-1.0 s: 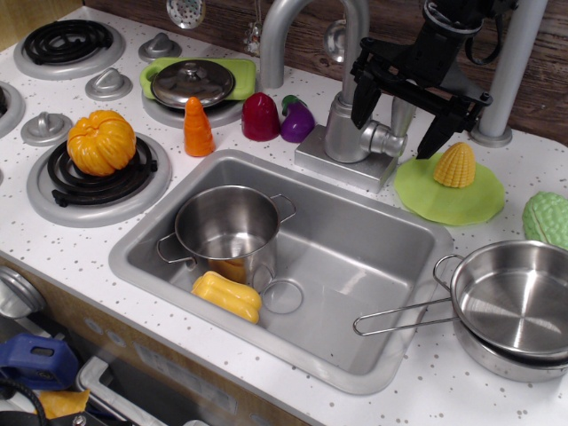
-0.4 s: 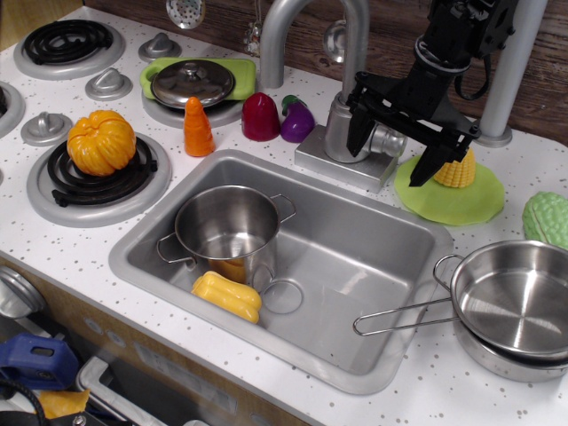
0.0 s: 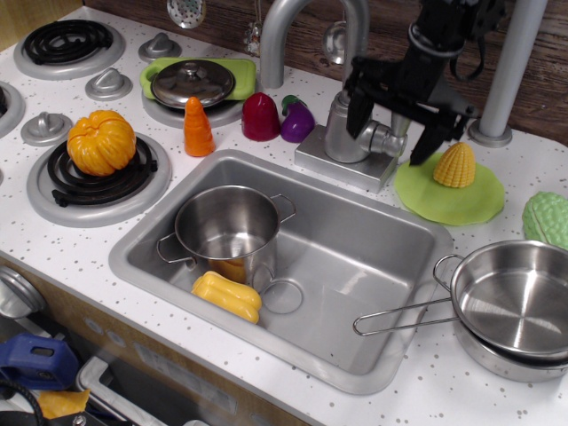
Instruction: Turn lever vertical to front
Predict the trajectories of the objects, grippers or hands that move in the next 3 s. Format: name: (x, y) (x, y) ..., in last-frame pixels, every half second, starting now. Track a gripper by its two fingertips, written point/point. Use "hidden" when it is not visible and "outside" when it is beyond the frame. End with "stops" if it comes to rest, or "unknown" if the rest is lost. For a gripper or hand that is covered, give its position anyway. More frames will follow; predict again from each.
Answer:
silver faucet lever: (400, 117) (400, 117) (399, 120) (395, 126) (384, 149) (381, 159) (379, 165)
yellow toy pepper: (226, 298) (226, 298) (227, 298) (229, 299) (266, 310) stops
black robot gripper: (353, 138)/(414, 165) (365, 98)/(423, 126) (376, 104)/(426, 127) (378, 116)/(413, 131) (365, 158)/(399, 167) (354, 185)/(400, 198) (347, 201)/(400, 217)

